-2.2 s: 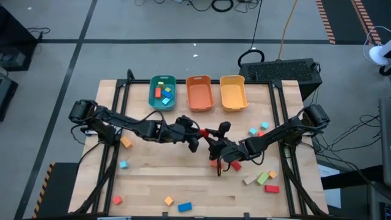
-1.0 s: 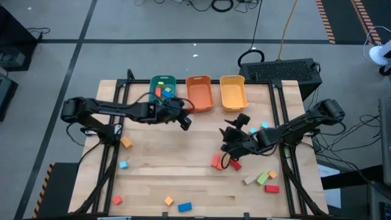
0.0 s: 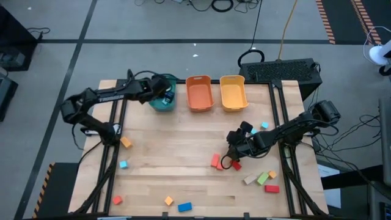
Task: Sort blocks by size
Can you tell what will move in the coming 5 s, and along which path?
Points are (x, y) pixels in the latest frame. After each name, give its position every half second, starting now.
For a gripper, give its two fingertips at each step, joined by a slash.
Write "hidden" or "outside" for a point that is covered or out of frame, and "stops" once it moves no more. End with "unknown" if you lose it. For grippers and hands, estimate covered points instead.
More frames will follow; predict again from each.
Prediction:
red rectangular block: (235, 164) (235, 164) (235, 164) (235, 164) (235, 164) (235, 164) (235, 164) (234, 165) (233, 162) (226, 160) (218, 159)
robot's left gripper: (161, 88)/(163, 89) (165, 90)/(166, 91) (163, 88)/(167, 90) (165, 82)/(169, 84) (179, 94)/(182, 97) (193, 114)/(195, 119) (199, 124)/(200, 129) (200, 125)/(201, 130) (206, 128)/(207, 133) (210, 140)/(210, 145) (210, 152)/(208, 156)
robot's right gripper: (228, 140)/(231, 133) (228, 140)/(231, 133) (227, 140)/(230, 133) (228, 152)/(230, 145) (231, 159)/(234, 153) (236, 166)/(239, 160) (237, 169)/(240, 163) (236, 169)/(239, 164) (237, 167)/(238, 163) (228, 161)/(229, 157) (220, 160)/(221, 156)

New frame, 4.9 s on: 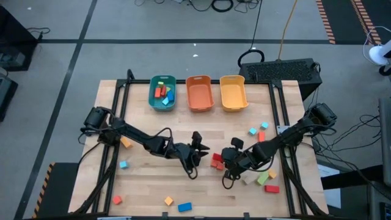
red rectangular block: (219, 158) (213, 163) (211, 163) (210, 165) (209, 159) (207, 147) (195, 122) (180, 100) hidden (171, 85) hidden
robot's left gripper: (210, 150)/(208, 154) (210, 156)/(207, 159) (210, 160)/(205, 164) (210, 166)/(207, 168) (209, 163)/(208, 165) (207, 147)/(207, 149) (194, 120)/(195, 123) (180, 99)/(181, 101) (171, 87)/(173, 88) (168, 87)/(170, 89) (166, 89)/(171, 91)
robot's right gripper: (221, 161)/(222, 156) (216, 166)/(216, 161) (214, 166)/(214, 161) (211, 168)/(210, 163) (209, 168)/(209, 161) (218, 155)/(220, 145) (223, 148)/(227, 139) (237, 142)/(242, 134) (237, 140)/(242, 132) stops

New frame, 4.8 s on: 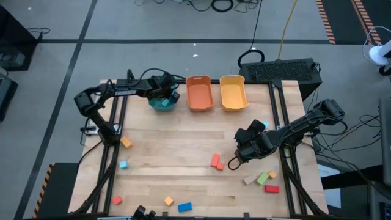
coral rectangular block: hidden hidden hidden hidden hidden hidden hidden hidden (221, 135) (217, 135) (213, 137)
light blue cube: hidden hidden hidden (252, 131) (252, 131) (250, 131) (247, 130) (244, 130) (225, 137) (218, 139) (219, 139)
robot's left gripper: (167, 90)/(170, 91) (170, 89)/(175, 93) (183, 94)/(188, 100) (190, 101)/(195, 107) (190, 102)/(194, 108) (190, 102)/(194, 108) (190, 102)/(194, 108) (190, 103)/(194, 110) (196, 118)/(197, 126) (202, 128)/(203, 137) (207, 127)/(208, 144)
robot's right gripper: (239, 139)/(244, 131) (244, 137)/(250, 129) (257, 140)/(264, 134) (257, 140)/(265, 138) (256, 142)/(264, 140) (256, 136)/(265, 136) (257, 133)/(263, 133) (247, 133)/(252, 132) (226, 137)/(229, 133) (217, 139)/(218, 134) (215, 140)/(216, 135)

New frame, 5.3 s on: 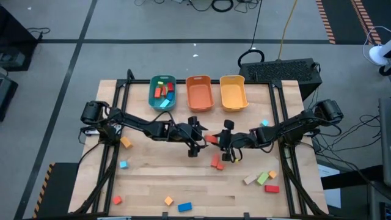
coral rectangular block: (211, 139) (211, 138) (210, 138) (200, 123) (188, 102) (187, 91) (194, 95) (198, 94) (198, 90) (192, 92) (191, 89)
robot's left gripper: (208, 130)/(208, 145) (209, 135)/(209, 145) (209, 136)/(209, 141) (199, 121)/(200, 127) (186, 98)/(189, 102) (183, 90)/(187, 94) (193, 92)/(196, 95) (198, 88)/(201, 90) (195, 92)/(199, 95) (191, 91)/(194, 94) (189, 86)/(192, 89)
robot's right gripper: (211, 143)/(212, 137) (210, 143)/(211, 138) (209, 144)/(210, 137) (220, 134)/(224, 127) (225, 133)/(229, 126) (229, 131)/(233, 124) (229, 131)/(233, 124) (230, 128)/(234, 121) (225, 133)/(229, 126) (232, 135)/(235, 128) (235, 134)/(239, 128)

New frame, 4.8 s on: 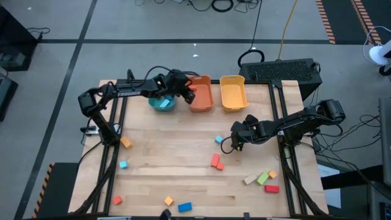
coral rectangular block: (215, 160) (215, 160) (215, 160) (215, 160) (215, 160) (215, 160) (215, 160) (214, 161) (211, 155) (207, 142) (203, 136)
robot's left gripper: (189, 88)/(192, 91) (191, 88)/(194, 90) (195, 88)/(198, 91) (194, 87)/(199, 92) (195, 85)/(199, 92) (194, 112)/(197, 121) (190, 132)/(194, 141) (190, 138)/(194, 147) (190, 138)/(195, 147) (191, 139)/(199, 147) (193, 132)/(203, 141)
robot's right gripper: (235, 134)/(239, 128) (234, 134)/(238, 128) (234, 133)/(238, 126) (234, 133)/(238, 126) (225, 143)/(226, 135) (223, 157)/(218, 150) (217, 161)/(211, 156) (218, 162)/(212, 157) (213, 153)/(210, 149) (208, 139)/(207, 135) (206, 135)/(205, 131)

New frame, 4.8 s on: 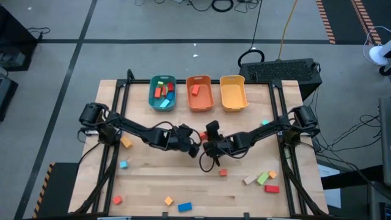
coral rectangular block: (205, 137) (201, 136) (200, 137) (202, 140) (203, 141) (204, 140) (203, 124) (196, 99) (192, 87) (195, 87) (196, 88)
robot's left gripper: (191, 134)/(201, 144) (199, 133)/(207, 144) (201, 138)/(207, 146) (204, 141)/(206, 146) (204, 142)/(206, 147) (204, 142)/(206, 146) (202, 129)/(205, 133) (193, 98)/(197, 101) (191, 90)/(194, 92) stops
robot's right gripper: (207, 136)/(206, 132) (204, 135)/(203, 131) (204, 137)/(203, 133) (206, 140)/(206, 136) (207, 142)/(206, 138) (207, 143)/(206, 138) (219, 134)/(221, 126) (227, 130)/(228, 122) (227, 130)/(230, 123) (228, 133)/(231, 126) (229, 136)/(232, 128)

